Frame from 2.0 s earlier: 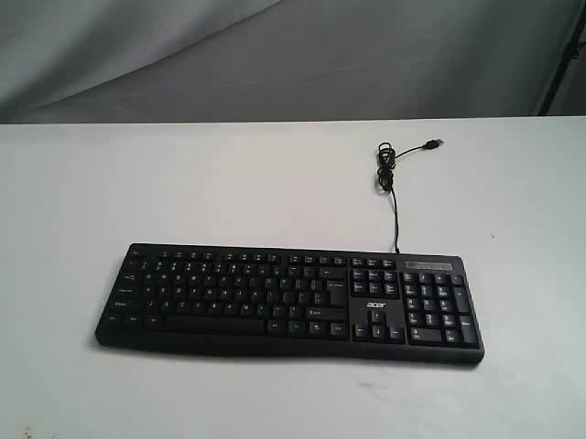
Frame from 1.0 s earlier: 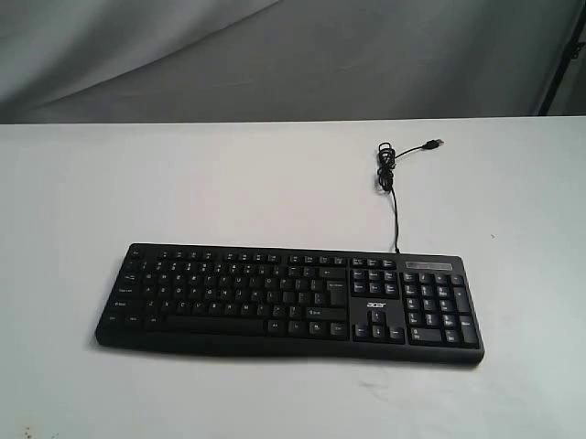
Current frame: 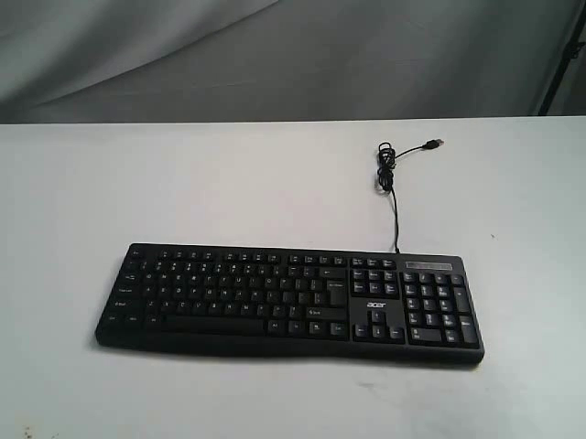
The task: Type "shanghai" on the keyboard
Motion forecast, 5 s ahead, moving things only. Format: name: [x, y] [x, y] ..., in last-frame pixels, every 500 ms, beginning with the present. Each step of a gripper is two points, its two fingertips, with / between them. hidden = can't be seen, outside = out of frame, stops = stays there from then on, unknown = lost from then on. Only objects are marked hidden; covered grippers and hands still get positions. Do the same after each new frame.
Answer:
robot's right gripper: outside [358, 86]/[358, 86] [152, 233]/[152, 233] [145, 263]/[145, 263] [151, 284]/[151, 284] [154, 292]/[154, 292] [154, 291]/[154, 291] [159, 254]/[159, 254] [233, 252]/[233, 252] [215, 270]/[215, 270] [218, 287]/[218, 287]

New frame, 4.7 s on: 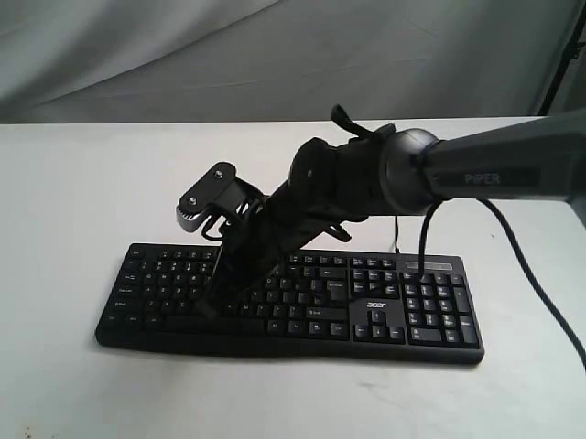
robot's right gripper: [216, 278]/[216, 278] [218, 288]/[218, 288] [220, 294]/[220, 294] [206, 270]/[206, 270] [146, 271]/[146, 271] [139, 279]/[139, 279] [142, 288]/[142, 288] [143, 283]/[143, 283] [213, 274]/[213, 274] [220, 302]/[220, 302] [222, 306]/[222, 306]

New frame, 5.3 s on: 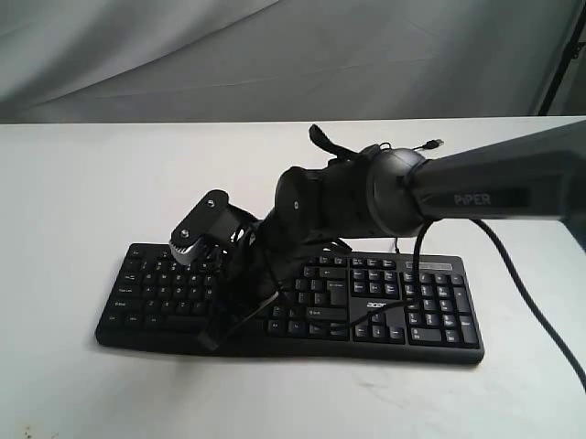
robot's right gripper: [222, 306]/[222, 306] [210, 281]/[210, 281] [201, 283]/[201, 283] [203, 288]/[203, 288] [204, 291]/[204, 291] [201, 277]/[201, 277] [219, 284]/[219, 284] [219, 283]/[219, 283] [217, 283]/[217, 283] [218, 291]/[218, 291] [208, 271]/[208, 271]

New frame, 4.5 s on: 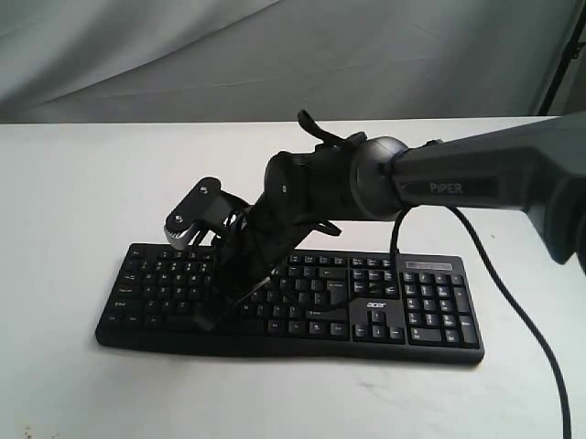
robot's right gripper: [218, 291]/[218, 291] [204, 268]/[204, 268] [135, 273]/[135, 273] [139, 283]/[139, 283] [140, 285]/[140, 285] [144, 271]/[144, 271] [255, 264]/[255, 264] [243, 269]/[243, 269] [247, 276]/[247, 276] [245, 256]/[245, 256] [274, 144]/[274, 144]

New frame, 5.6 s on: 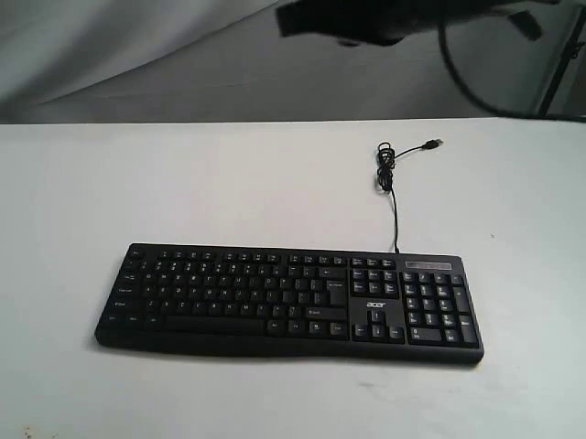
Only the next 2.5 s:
robot's right gripper: [321, 19]/[321, 19] outside outside outside stops

